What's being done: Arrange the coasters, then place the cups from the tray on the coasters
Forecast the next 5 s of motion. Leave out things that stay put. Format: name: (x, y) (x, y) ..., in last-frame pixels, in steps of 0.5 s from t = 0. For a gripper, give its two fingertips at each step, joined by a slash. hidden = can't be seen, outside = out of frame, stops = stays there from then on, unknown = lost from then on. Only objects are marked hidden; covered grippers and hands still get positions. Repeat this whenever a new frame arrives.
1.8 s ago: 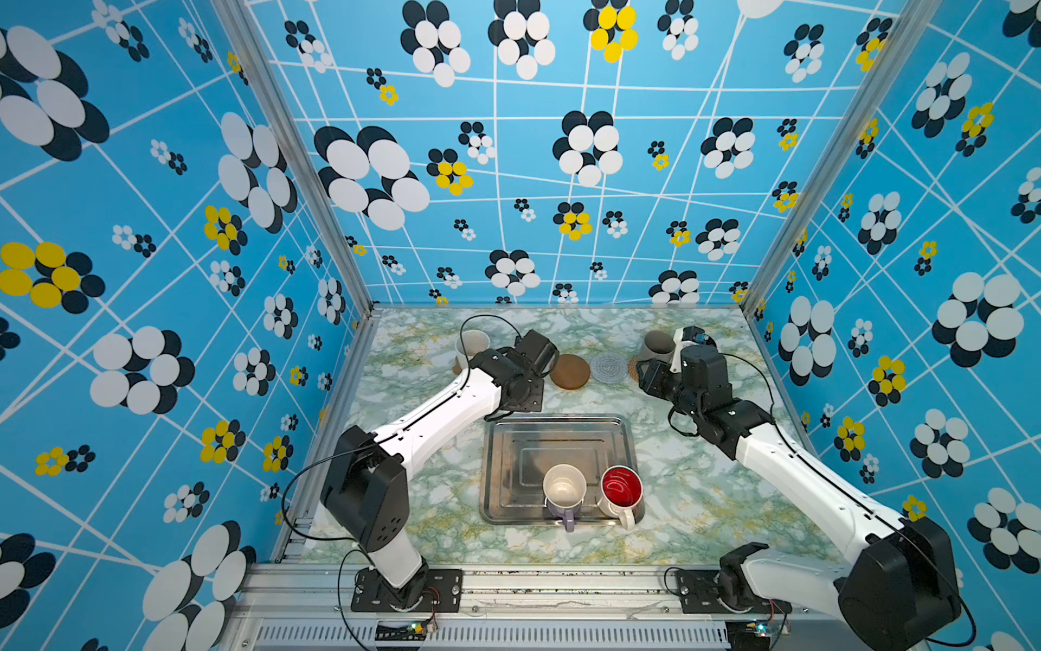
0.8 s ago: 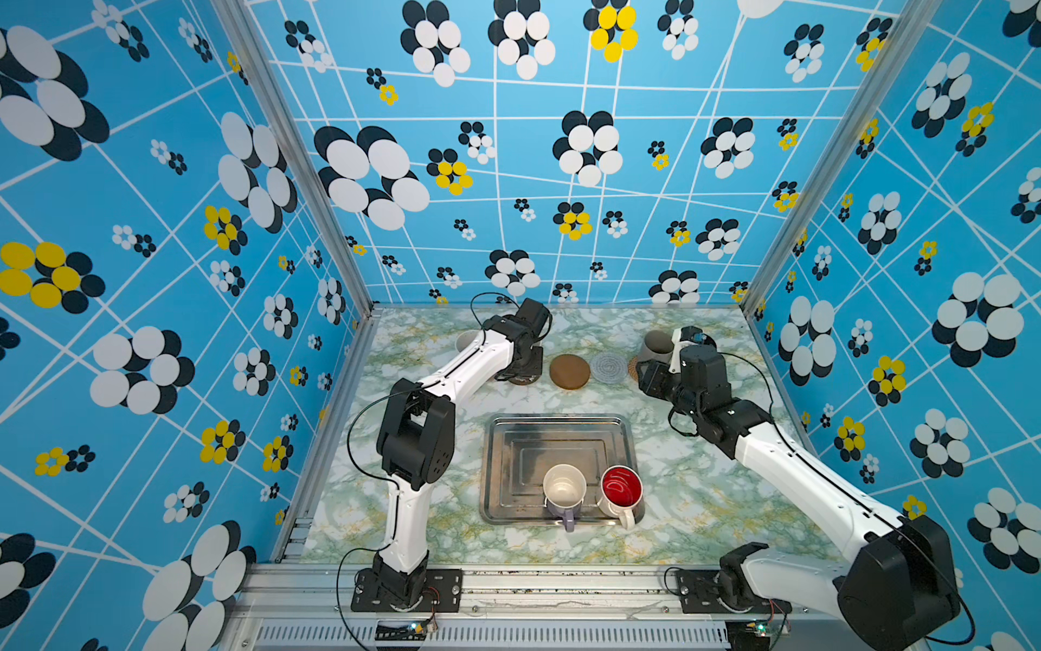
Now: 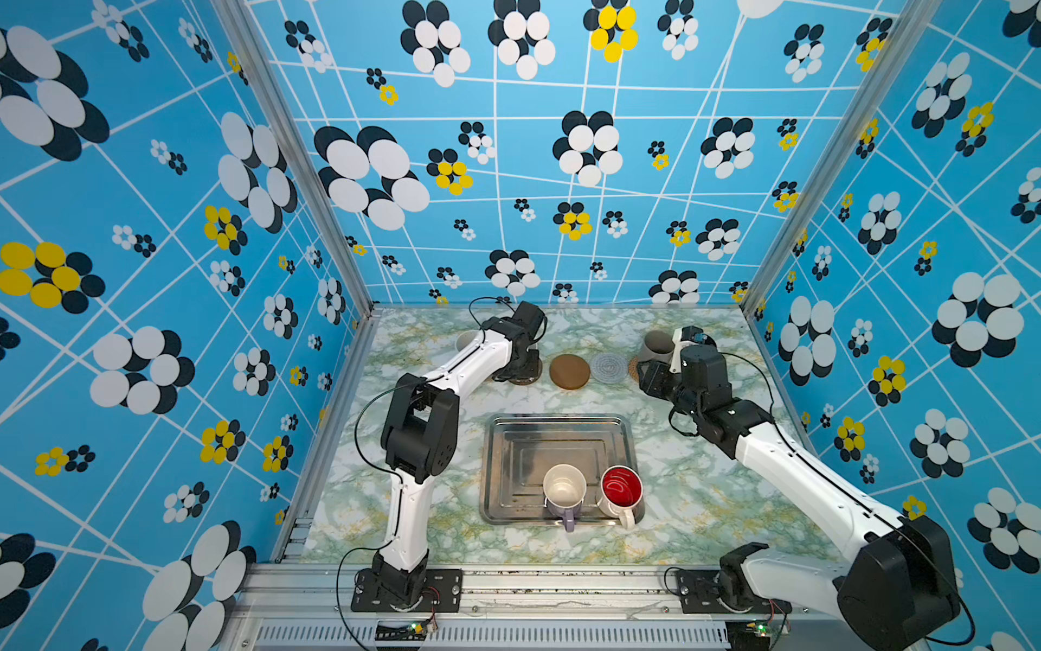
robot's left gripper: (518, 374)/(523, 374) (519, 370)/(524, 370) (520, 370)/(525, 370) (520, 371)/(525, 371) (519, 372)/(523, 372) (517, 370)/(525, 371) (513, 369)/(527, 370) (511, 359)/(532, 361) (514, 361)/(543, 362) (517, 368)/(549, 368) (516, 368)/(549, 368)
robot's right gripper: (638, 365)/(657, 370) (639, 365)/(658, 370) (640, 364)/(659, 370) (640, 364)/(659, 370) (640, 366)/(660, 371) (641, 366)/(661, 372) (641, 366)/(661, 371) (640, 366)/(660, 372) (631, 367)/(655, 374) (619, 361)/(644, 363) (608, 423)/(633, 416)

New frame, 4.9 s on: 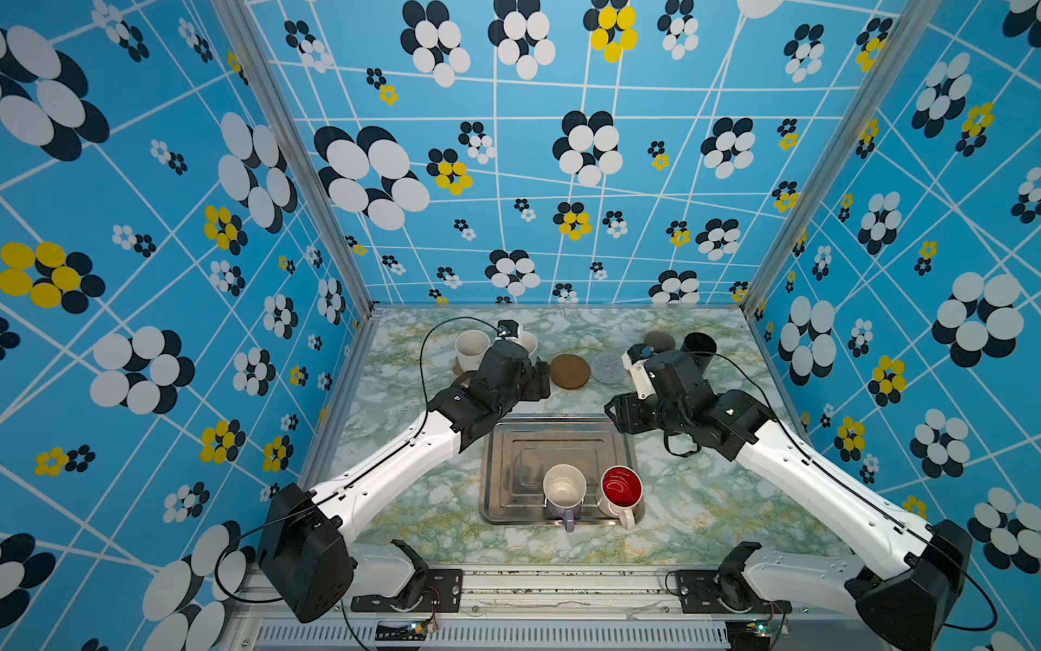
white mug with red interior: (620, 492) (620, 492) (620, 492) (620, 492) (620, 492) (620, 492) (619, 491) (617, 487) (618, 481) (619, 464) (615, 435)
robot's right gripper: (606, 410)/(631, 404) (619, 467)/(644, 456) (630, 502)/(656, 491) (630, 519)/(656, 508) (618, 522)/(642, 512) (617, 523)/(632, 517) (619, 521)/(631, 516) (621, 516)/(626, 514) (625, 511)/(631, 509) (623, 493)/(629, 492) (619, 465)/(625, 464)

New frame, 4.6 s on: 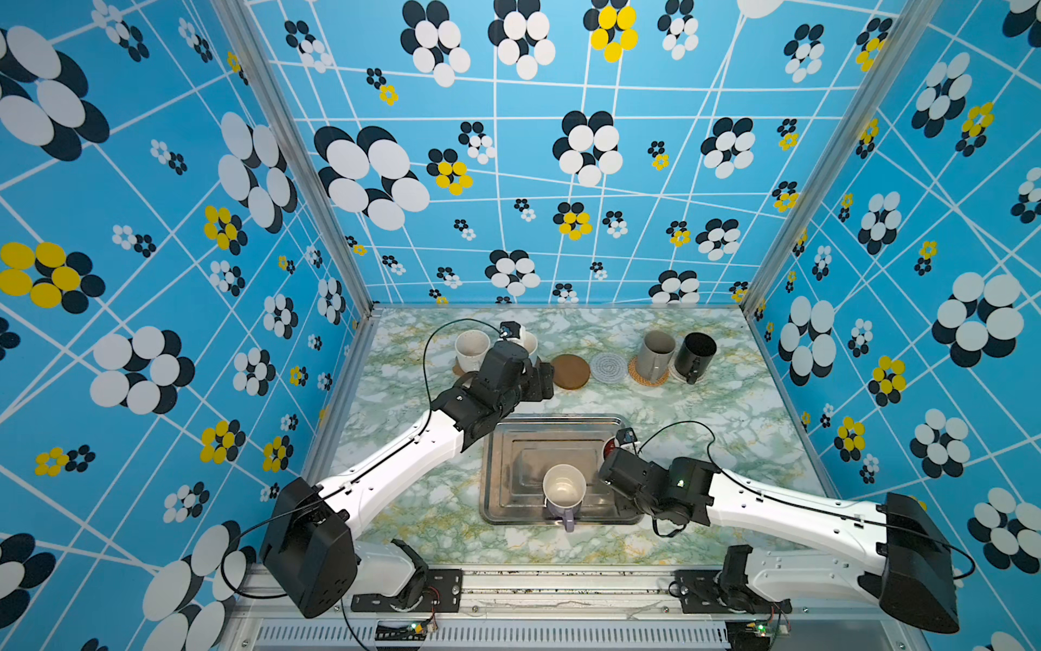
white mug with red interior: (620, 461) (614, 428) (611, 390) (609, 355) (607, 348) (611, 352) stops
robot's right gripper: (624, 489)/(630, 488) (617, 457)/(623, 455) (610, 413)/(616, 412) (610, 377)/(615, 376) (606, 369)/(612, 368) (613, 373)/(619, 372) stops

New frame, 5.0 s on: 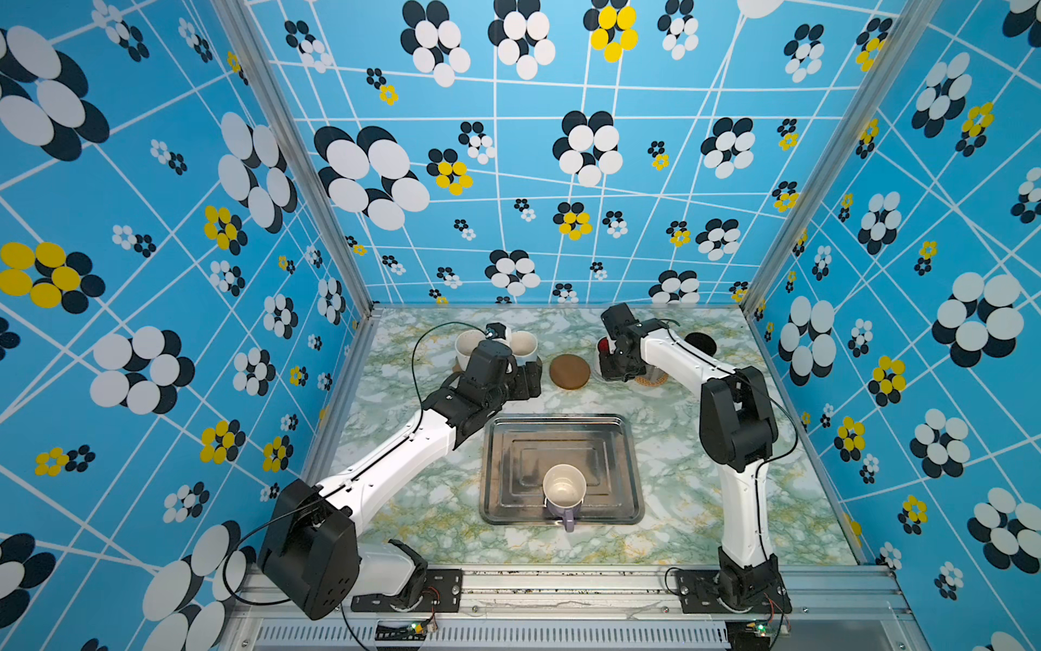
robot's left gripper: (508, 372)/(541, 370) (508, 372)/(541, 370) (505, 371)/(538, 369) (504, 372)/(536, 370) (505, 372)/(537, 369) (542, 398)/(575, 410) (542, 491)/(573, 514) (541, 527)/(574, 543) (546, 528)/(580, 541) (554, 526)/(578, 534) (555, 521)/(570, 525)
robot's right gripper: (612, 375)/(617, 374) (611, 375)/(617, 375) (606, 376)/(622, 375) (611, 368)/(631, 368) (615, 356)/(635, 358) (620, 362)/(641, 366) stops

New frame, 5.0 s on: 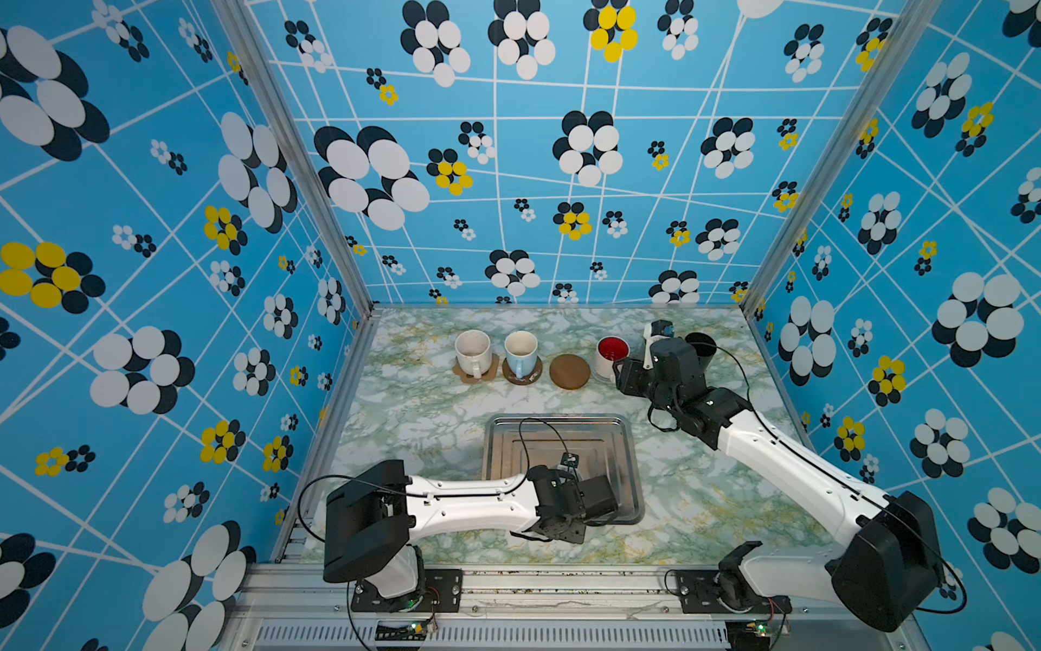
robot's left gripper: (555, 521)/(570, 525) (555, 520)/(567, 523) (556, 517)/(562, 519) (551, 510)/(557, 512) (546, 479)/(552, 480) (551, 424)/(557, 424) (563, 382)/(569, 382) (564, 369)/(569, 369) (566, 371)/(571, 372) stops
robot's right gripper: (614, 364)/(634, 367) (614, 365)/(634, 368) (614, 365)/(633, 368) (614, 365)/(634, 369) (617, 364)/(637, 368) (626, 363)/(646, 367) (642, 367)/(662, 373) (648, 369)/(669, 375) stops

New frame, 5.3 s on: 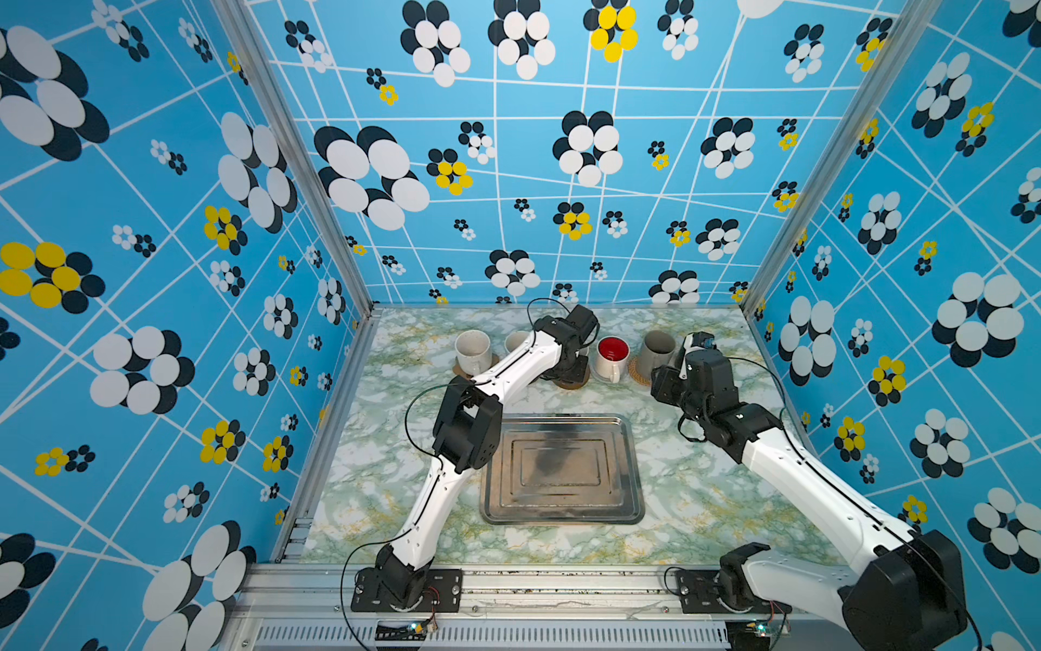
robot's left gripper: (565, 378)/(570, 379) (565, 381)/(569, 382) (562, 380)/(567, 381) (563, 378)/(568, 379) (564, 379)/(569, 380) (564, 379)/(568, 380) (563, 376)/(572, 378) (563, 375)/(575, 377) (540, 348)/(562, 353) (450, 366)/(496, 374) (400, 411)/(443, 408)
robot's right gripper: (653, 372)/(675, 378) (654, 372)/(676, 378) (655, 372)/(677, 378) (655, 372)/(677, 378) (655, 372)/(677, 378) (655, 372)/(677, 378) (654, 371)/(678, 378) (653, 371)/(679, 379) (655, 374)/(691, 382) (674, 387)/(721, 387) (686, 408)/(728, 412)

